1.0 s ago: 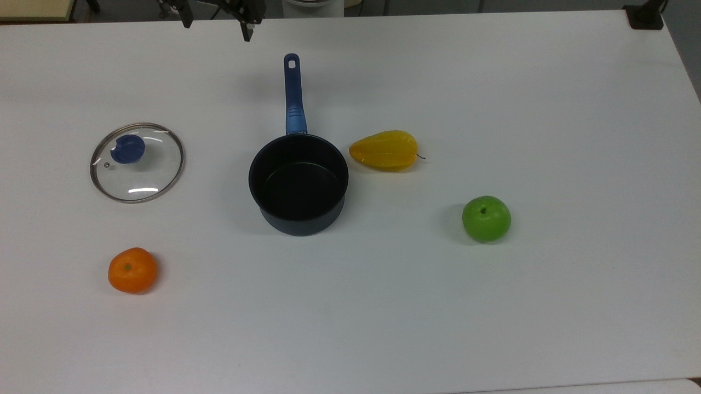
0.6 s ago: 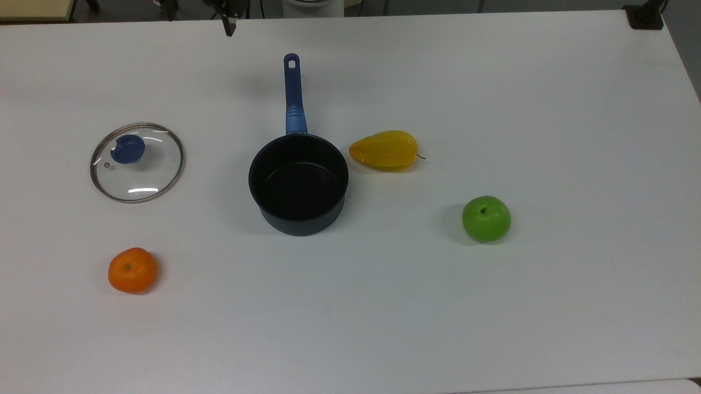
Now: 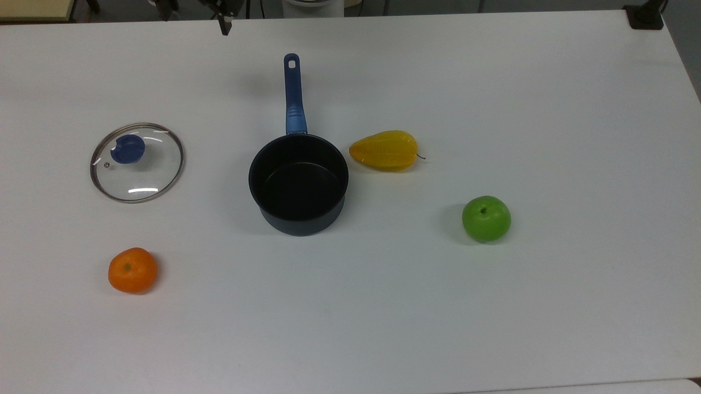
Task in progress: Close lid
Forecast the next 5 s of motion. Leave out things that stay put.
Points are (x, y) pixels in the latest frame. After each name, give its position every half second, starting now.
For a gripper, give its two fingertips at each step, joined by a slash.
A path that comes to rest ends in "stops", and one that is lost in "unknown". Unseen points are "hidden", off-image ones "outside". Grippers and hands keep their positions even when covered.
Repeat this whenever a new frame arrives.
glass lid with blue knob: (137, 162) (137, 162) (137, 162) (137, 162) (137, 162) (136, 163) (127, 154) (144, 127) (230, 146) (292, 159) (298, 173)
gripper: (169, 19)/(224, 31) (99, 63)/(148, 79) (91, 108)/(137, 120) (105, 137)/(149, 148) (112, 144)/(149, 153) (117, 148)/(146, 154) (108, 139)/(137, 145) (119, 109)/(149, 115) (208, 129)/(242, 133) (274, 140)/(309, 142) (283, 157)/(317, 159)

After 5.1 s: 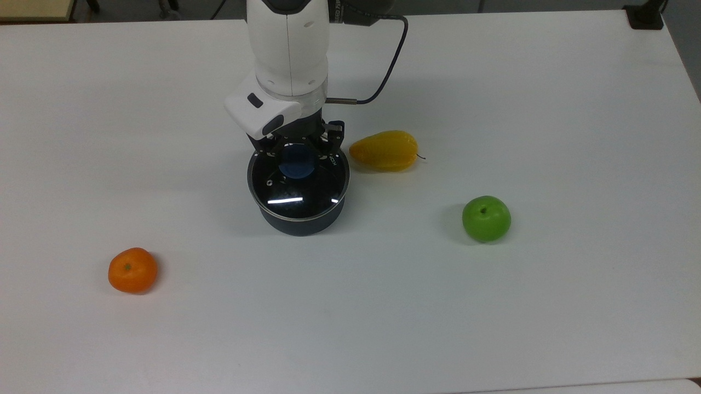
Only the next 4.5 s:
gripper: (281, 160)/(315, 162) (282, 165)/(316, 167) (280, 164)/(314, 166) (280, 156)/(313, 158) (280, 153)/(313, 155) (281, 157)/(314, 158) (282, 162)/(316, 163) (272, 157)/(325, 159) (263, 109)/(319, 115) (242, 56)/(299, 63)

